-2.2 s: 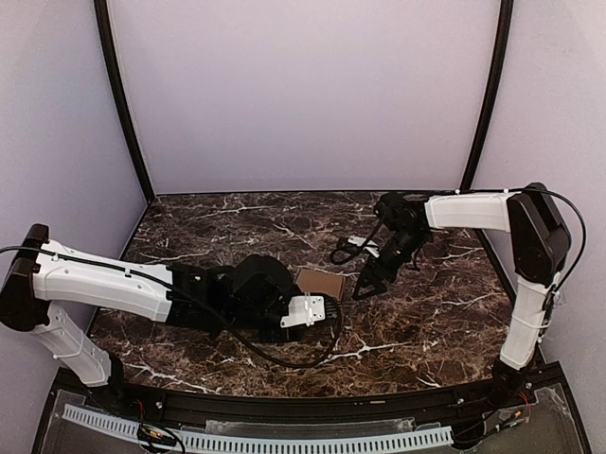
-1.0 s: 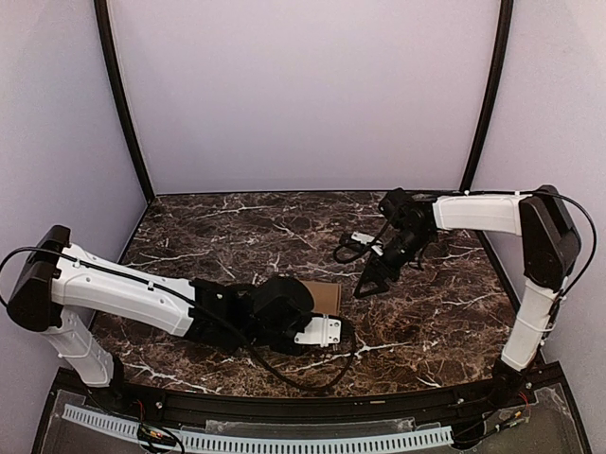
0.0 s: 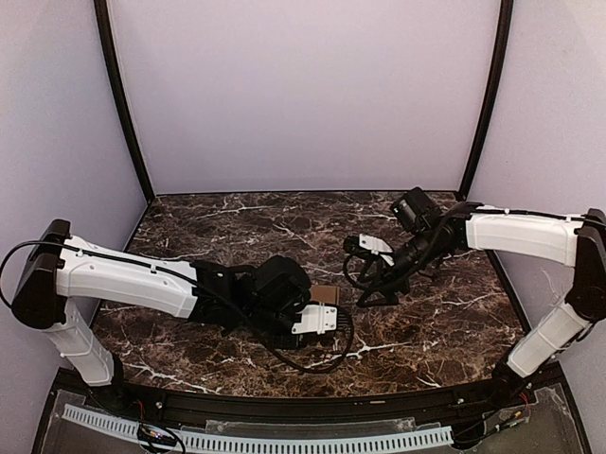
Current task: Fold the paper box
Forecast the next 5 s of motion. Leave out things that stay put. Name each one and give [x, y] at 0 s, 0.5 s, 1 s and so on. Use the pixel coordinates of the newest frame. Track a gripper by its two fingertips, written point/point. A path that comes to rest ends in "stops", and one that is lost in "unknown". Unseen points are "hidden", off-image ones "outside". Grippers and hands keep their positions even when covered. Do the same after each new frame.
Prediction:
brown cardboard box: [314, 313] [315, 318] [316, 319] [315, 318] [314, 318] [313, 318] [312, 316] [310, 316] [311, 313] hidden [309, 302]
left gripper: [300, 343]/[293, 340] [305, 341]/[295, 337] [305, 342]/[295, 338] [302, 339]/[292, 336] [300, 338]/[290, 335] [298, 338]/[289, 335] [297, 360]/[289, 357] [307, 365]/[297, 358] [311, 354]/[302, 347] [305, 332]/[298, 326] [299, 303]/[290, 299]
right gripper: [357, 304]/[361, 306] [350, 299]/[354, 302] [332, 294]/[336, 298] [328, 296]/[332, 299] [325, 293]/[329, 296] [322, 289]/[326, 292] [323, 290]/[326, 294] [324, 290]/[327, 294] [329, 292]/[332, 297] [337, 300]/[340, 308] [355, 281]/[358, 292]

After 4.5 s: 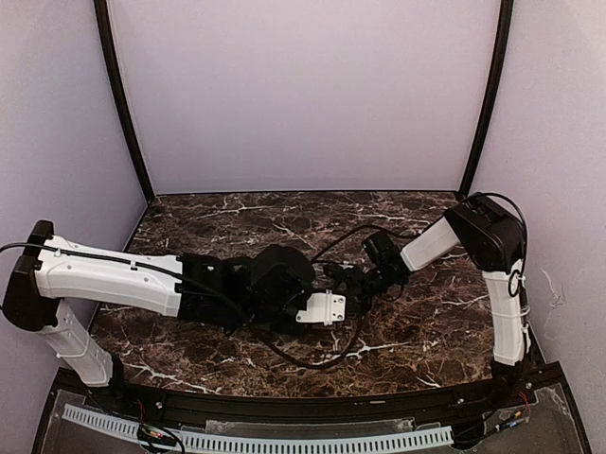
brown cardboard box: hidden [309, 302] [311, 307] [311, 307] [311, 307] [311, 307] [312, 307] [314, 306] [317, 305] [318, 305] [322, 306]
left gripper: [305, 330]/[297, 324] [298, 301]/[290, 297] [305, 299]/[295, 296] [297, 267]/[282, 277] [277, 279]/[270, 285] [275, 287]/[270, 292] [279, 294]/[274, 299] [284, 293]/[278, 299] [289, 291]/[283, 297] [290, 292]/[284, 298] [295, 294]/[289, 300]
right gripper: [337, 301]/[341, 308] [356, 280]/[360, 291] [372, 238]/[375, 242] [359, 245]/[361, 249] [348, 250]/[351, 254] [354, 231]/[357, 235] [365, 205]/[368, 209] [360, 226]/[362, 229] [352, 258]/[355, 262] [349, 275]/[352, 278] [347, 276]/[351, 280]

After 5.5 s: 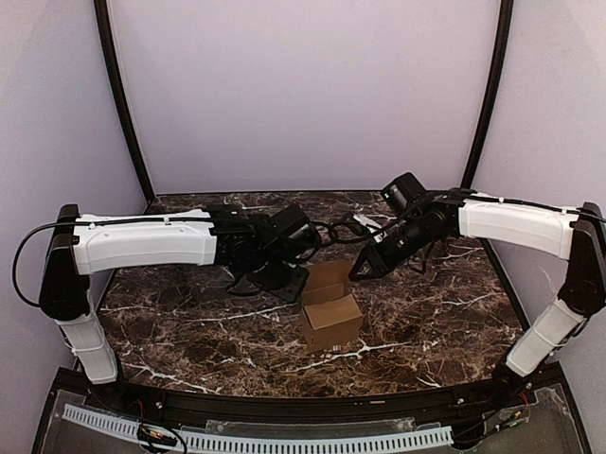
brown cardboard box: [330, 308] [328, 310] [326, 311] [324, 311] [324, 311] [324, 311] [319, 303] [307, 267] [315, 270] [328, 261] [333, 255]
left gripper: [304, 296]/[298, 302] [307, 296]/[299, 302] [306, 313]/[298, 318] [270, 282]/[268, 286] [276, 285]/[274, 288] [287, 287]/[284, 291] [287, 275]/[285, 280] [280, 235]/[278, 240] [294, 235]/[291, 242] [311, 264]/[303, 263] [315, 294]/[287, 273]
right gripper: [348, 276]/[352, 280] [350, 276]/[353, 280] [359, 257]/[362, 260] [357, 288]/[360, 291] [352, 302]/[357, 305] [345, 321]/[352, 325] [342, 320]/[349, 324] [359, 237]/[362, 240] [352, 234]/[354, 238] [359, 240]/[361, 244] [362, 231]/[364, 235]

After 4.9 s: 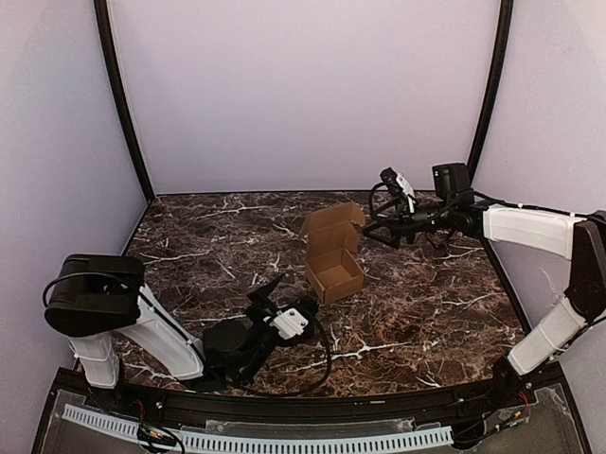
brown cardboard box: [333, 255] [333, 255] [331, 257] [324, 261] [322, 261] [331, 258] [329, 259] [334, 262] [332, 271] [327, 280] [320, 291]
left gripper: [313, 297]/[284, 274] [323, 270]/[309, 268] [328, 256]/[322, 265] [324, 265]/[317, 275] [320, 268]/[314, 275] [312, 269]/[307, 277] [307, 264]/[301, 273] [312, 269]/[305, 277] [308, 277]/[301, 285] [303, 283]/[295, 292] [297, 287]/[288, 299]
right gripper: [363, 231]/[365, 235] [361, 233]/[363, 236] [358, 235]/[360, 239] [352, 243]/[354, 247] [352, 244]/[354, 248] [365, 235]/[367, 239] [370, 235]/[372, 238] [360, 249]/[362, 253] [358, 257]/[360, 261] [357, 265]/[360, 268] [358, 272]/[361, 275]

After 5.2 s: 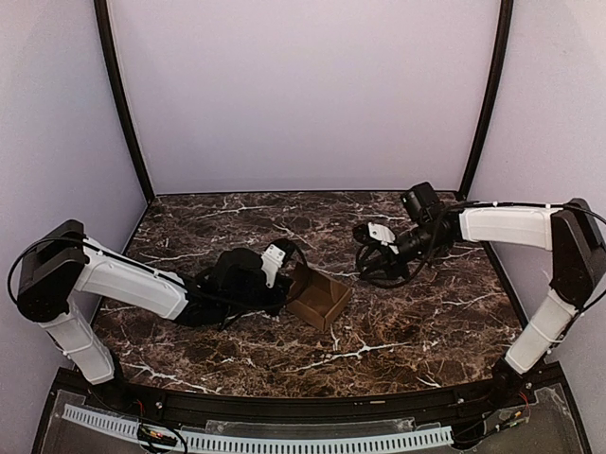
brown cardboard box: [316, 296] [314, 301] [312, 306] [311, 306] [311, 306] [311, 306] [311, 306] [311, 306] [311, 306] [310, 306] [313, 300]
left gripper: [294, 288]/[285, 303] [288, 303]/[278, 303] [281, 320]/[269, 303] [275, 289]/[264, 286] [300, 261]/[292, 274] [312, 287]/[305, 294] [299, 307]/[284, 297] [276, 284]/[264, 282] [258, 248]/[254, 261] [301, 257]/[298, 262] [306, 258]/[303, 261]
right gripper: [359, 275]/[362, 278] [338, 279]/[341, 282] [316, 300]/[319, 304] [319, 295]/[323, 299] [335, 290]/[339, 293] [345, 304]/[349, 307] [344, 292]/[348, 296] [345, 295]/[349, 298] [344, 303]/[349, 306] [336, 312]/[343, 315] [337, 307]/[343, 310]

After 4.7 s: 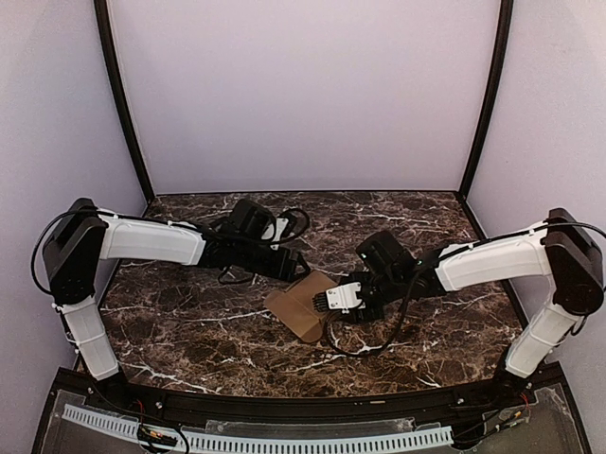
brown cardboard box: [310, 306] [315, 294] [325, 280] [341, 271] [343, 271] [343, 269] [334, 254] stops
left gripper: [310, 270]/[306, 274] [303, 246]/[300, 249] [298, 243]/[296, 246] [310, 244]/[308, 247] [325, 245]/[324, 248] [329, 244]/[327, 248] [317, 243]/[315, 248] [311, 244]/[308, 249] [311, 243]/[308, 249] [306, 229]/[304, 233] [313, 229]/[311, 233]
right gripper: [333, 317]/[340, 320] [340, 298]/[345, 302] [344, 269]/[348, 273] [352, 246]/[355, 250] [359, 249]/[362, 252] [363, 255]/[365, 259] [363, 252]/[365, 256] [361, 244]/[363, 248] [361, 254]/[364, 258] [382, 254]/[385, 258] [360, 226]/[363, 229]

